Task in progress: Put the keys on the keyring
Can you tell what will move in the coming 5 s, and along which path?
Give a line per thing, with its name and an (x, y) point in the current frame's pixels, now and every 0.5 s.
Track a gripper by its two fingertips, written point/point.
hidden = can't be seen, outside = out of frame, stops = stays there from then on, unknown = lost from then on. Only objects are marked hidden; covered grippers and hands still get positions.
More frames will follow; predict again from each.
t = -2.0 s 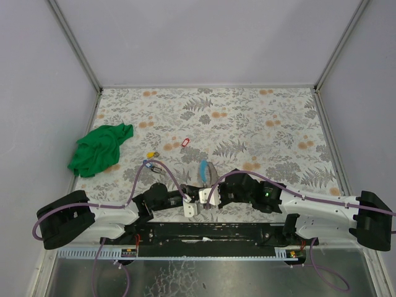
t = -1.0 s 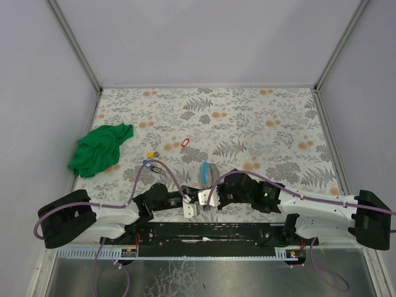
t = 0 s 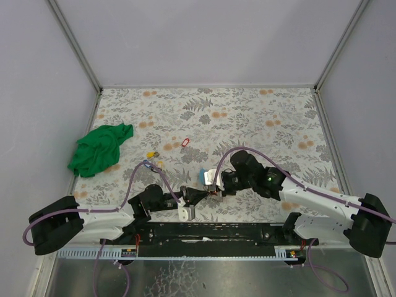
metal keyring with blue handle: (210, 184) (210, 184) (210, 183) (209, 181) (206, 179) (204, 177) (202, 176) (201, 180) (200, 182) stops
key with red tag: (213, 194) (214, 194) (213, 192) (216, 189) (224, 185) (233, 181) (233, 181) (233, 181) hidden hidden (233, 181)
robot's left gripper: (210, 194)/(210, 194) (210, 193)/(210, 193) (210, 191)/(210, 192) (205, 188)/(206, 188) (202, 183)/(202, 183) (202, 183)/(202, 184) (199, 179)/(199, 180) (200, 186)/(200, 186) stops
robot's right gripper: (210, 190)/(210, 190) (212, 190)/(212, 190) (213, 189)/(213, 189) (222, 172)/(222, 172) (236, 182)/(236, 182) (229, 174)/(230, 173) (218, 173)/(221, 165) (209, 180)/(209, 174) (205, 185)/(205, 181) (202, 188)/(201, 184) (201, 187)/(200, 182)

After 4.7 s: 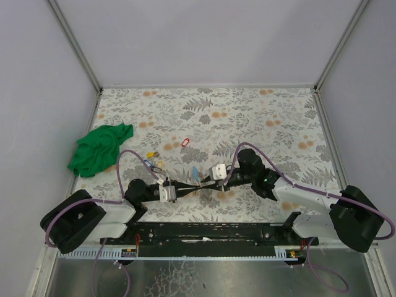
robot's left gripper: (200, 186)/(201, 186) (200, 184)/(200, 184) (200, 181)/(200, 181) (200, 181)/(200, 182) (201, 184)/(202, 185) (201, 181)/(201, 182) (201, 177)/(201, 178) (200, 175)/(200, 176) (201, 176)/(201, 176) stops
robot's right gripper: (201, 187)/(200, 183) (201, 186)/(200, 181) (201, 186)/(200, 180) (200, 184)/(200, 181) (201, 187)/(201, 183) (202, 185)/(202, 180) (202, 180)/(202, 175) (206, 178)/(206, 172) (204, 177)/(204, 172) (202, 178)/(201, 174) (202, 179)/(201, 176)

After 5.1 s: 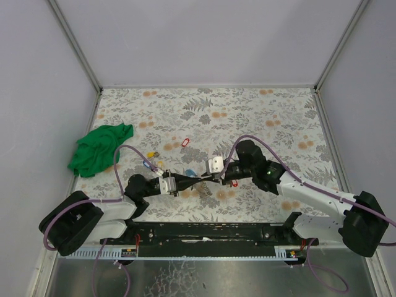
robot's right gripper: (202, 179)/(202, 176) (204, 180)/(204, 177) (203, 182)/(203, 178) (203, 183)/(203, 180) (203, 180)/(203, 180) (203, 176)/(203, 176) (204, 176)/(204, 176) (205, 177)/(205, 177) (206, 178)/(206, 178) (209, 177)/(209, 170) (203, 182)/(204, 174)

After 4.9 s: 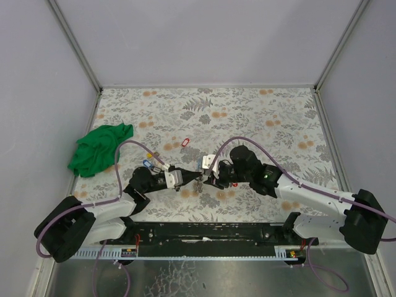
metal keyring with blue handle: (200, 176) (200, 176) (199, 175) (199, 175) (197, 173) (195, 171) (193, 172) (193, 174) stops
robot's left gripper: (203, 173)/(203, 174) (201, 175)/(201, 176) (200, 173)/(200, 173) (200, 172)/(200, 172) (201, 171)/(201, 172) (202, 169)/(202, 170) (193, 167)/(193, 168) (193, 170)/(193, 170) (194, 172)/(194, 172) stops
robot's right gripper: (204, 183)/(204, 175) (209, 178)/(212, 171) (205, 172)/(207, 166) (203, 173)/(205, 167) (201, 170)/(202, 169) (202, 168)/(203, 166) (210, 166)/(218, 157) (225, 172)/(233, 167) (233, 173)/(237, 172) (231, 173)/(234, 173) (231, 175)/(234, 175)

